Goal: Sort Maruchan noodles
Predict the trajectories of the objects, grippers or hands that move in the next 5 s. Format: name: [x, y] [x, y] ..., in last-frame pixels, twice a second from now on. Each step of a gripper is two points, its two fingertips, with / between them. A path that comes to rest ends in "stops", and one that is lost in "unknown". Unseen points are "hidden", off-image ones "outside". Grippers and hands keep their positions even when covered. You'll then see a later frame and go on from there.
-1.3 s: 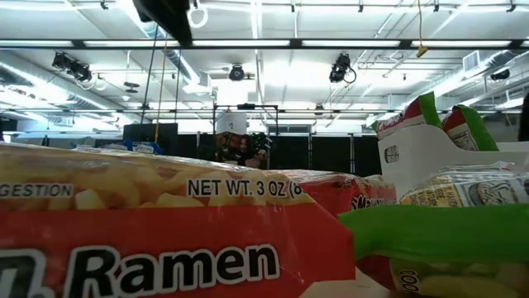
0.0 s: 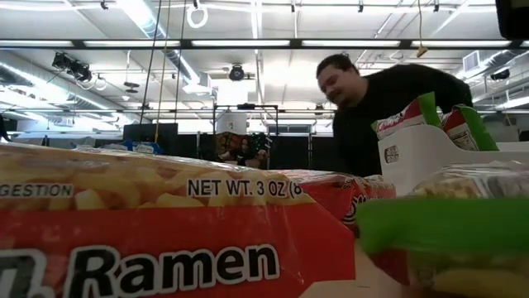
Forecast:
green ramen packet: [479, 233] [493, 168] [507, 103] [521, 37] [512, 74] [503, 112] [494, 149] [498, 145] [502, 141] [506, 137] [506, 137]
white plastic bin: [459, 174] [459, 174] [459, 174] [459, 174] [455, 173] [450, 173] [446, 172] [450, 173] [454, 173] stops
robot's left gripper: outside outside outside outside outside [293, 105]/[299, 98] [337, 159]/[351, 148] [366, 145]/[379, 135] [382, 145]/[397, 133] [337, 128]/[347, 112] [263, 78]/[266, 58]
robot's right gripper: outside outside outside outside outside [497, 114]/[497, 114] [469, 130]/[469, 130] [440, 131]/[440, 131] [474, 127]/[474, 127] [461, 114]/[440, 115] [359, 70]/[352, 71]

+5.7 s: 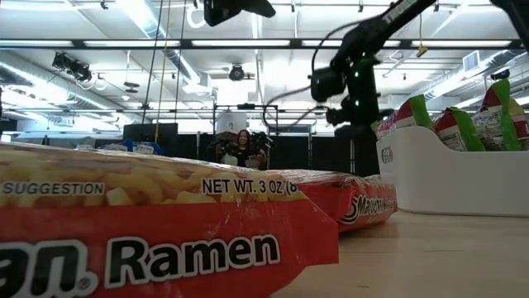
green ramen packet: hidden hidden hidden [349, 8] hidden hidden hidden hidden hidden hidden [450, 2]
robot's left gripper: [272, 13]/outside outside outside [232, 9]/outside outside outside outside outside outside outside outside
robot's right gripper: [369, 160]/[376, 156] [372, 183]/[379, 180] [361, 158]/[361, 158] [355, 16]/[355, 17] outside outside outside outside outside outside/[375, 4] [477, 9]/[457, 31]

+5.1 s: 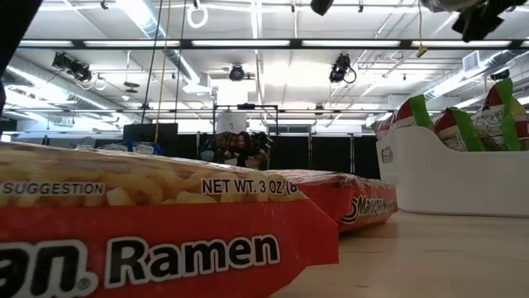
green ramen packet: [450, 2] [436, 12] [388, 58] [359, 91] [370, 74] [375, 66] hidden hidden hidden [297, 14] [288, 31]
robot's left gripper: outside outside [390, 49]/[399, 35] [345, 88]/[358, 73] [351, 75]/[362, 60] [350, 64]/[363, 47] [315, 37]/[336, 13] outside outside [279, 16]/[288, 21] [272, 26]/[274, 36]
robot's right gripper: [489, 16]/[468, 39] outside/[463, 5] outside [398, 25]/[380, 33] [377, 44]/[357, 65] [382, 39]/[370, 51] outside outside outside outside/[330, 18] [290, 3]/[296, 35]

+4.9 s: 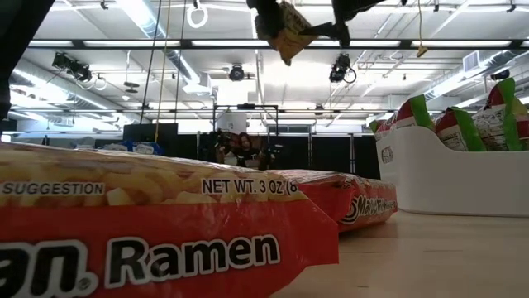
green ramen packet: [506, 137] [506, 137] [506, 137] [506, 137] [506, 137] [506, 137] [506, 137] [509, 135] [516, 145] [503, 148] [493, 149]
green ramen packet: [288, 31] [290, 31] [301, 34] [337, 29] [393, 21] [450, 41] [503, 79] [521, 113] hidden hidden [519, 160]
robot's left gripper: [273, 26]/[276, 35] [275, 27]/[276, 37] [280, 23]/[284, 36] [253, 30]/[261, 40] outside outside outside outside outside outside outside
robot's right gripper: outside/[300, 33] [282, 25]/[285, 45] [283, 25]/[286, 38] [319, 23]/[326, 36] [386, 24]/[395, 37] [464, 38]/[474, 50] outside outside outside [491, 183]/[517, 180] [473, 116]/[490, 109]

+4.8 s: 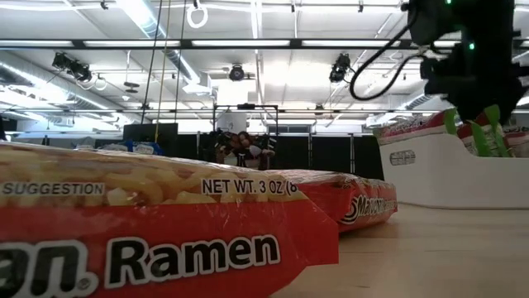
red ramen packet: [324, 201] [324, 201] [327, 201] [331, 201] [460, 208] [477, 206] [507, 204] [500, 198] [513, 96] hidden hidden
robot's right gripper: [475, 140]/[497, 134] [431, 76]/[445, 78] [292, 47]/[314, 74] [300, 181]/[322, 179] [469, 52]/[469, 74] [489, 207]/[497, 192] outside outside outside outside outside

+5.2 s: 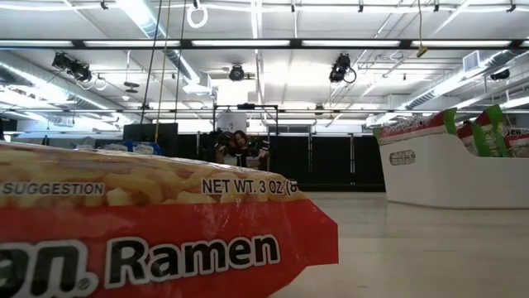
white plastic bin: hidden hidden hidden hidden [510, 137] [513, 162] [513, 169] hidden hidden hidden hidden

